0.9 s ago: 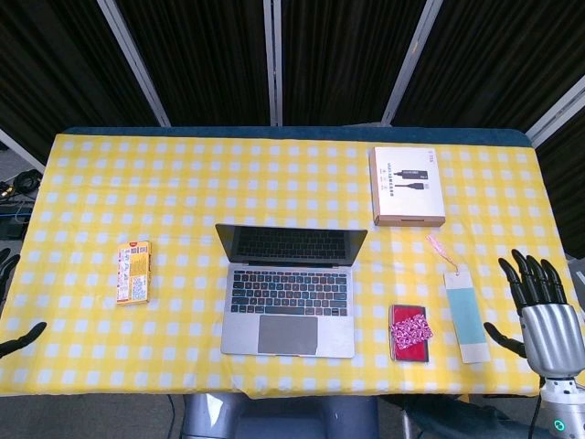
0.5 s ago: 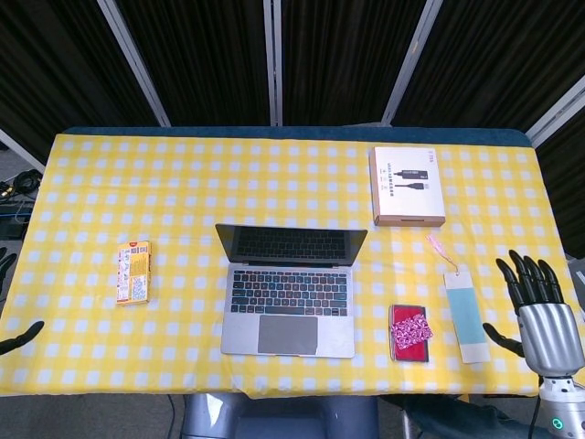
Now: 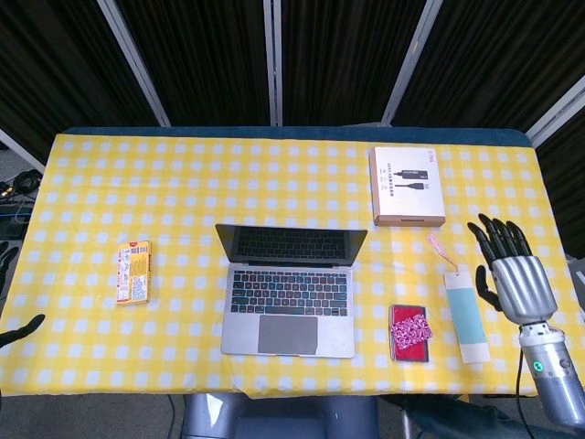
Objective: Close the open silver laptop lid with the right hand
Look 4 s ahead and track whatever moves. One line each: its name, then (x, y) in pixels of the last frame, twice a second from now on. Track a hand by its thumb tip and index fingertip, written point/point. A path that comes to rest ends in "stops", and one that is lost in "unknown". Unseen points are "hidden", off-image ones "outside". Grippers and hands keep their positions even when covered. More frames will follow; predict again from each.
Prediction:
silver laptop: (289, 291) (289, 291) (289, 291) (289, 291) (288, 305) (288, 309) stops
left robot hand: (44, 316)/(17, 248) (45, 307)/(17, 240) (43, 307)/(16, 240) (42, 306)/(16, 240) (44, 307)/(19, 240) (46, 308)/(22, 242) (48, 310)/(26, 243) (49, 310)/(27, 243) (52, 311)/(31, 245)
right robot hand: (481, 267)/(469, 224) (419, 221)/(391, 186) (354, 212)/(326, 195) (328, 228)/(303, 219) (315, 258)/(289, 251) (314, 291)/(293, 291) (321, 316)/(306, 319) (328, 318)/(308, 315) (360, 306)/(336, 270)

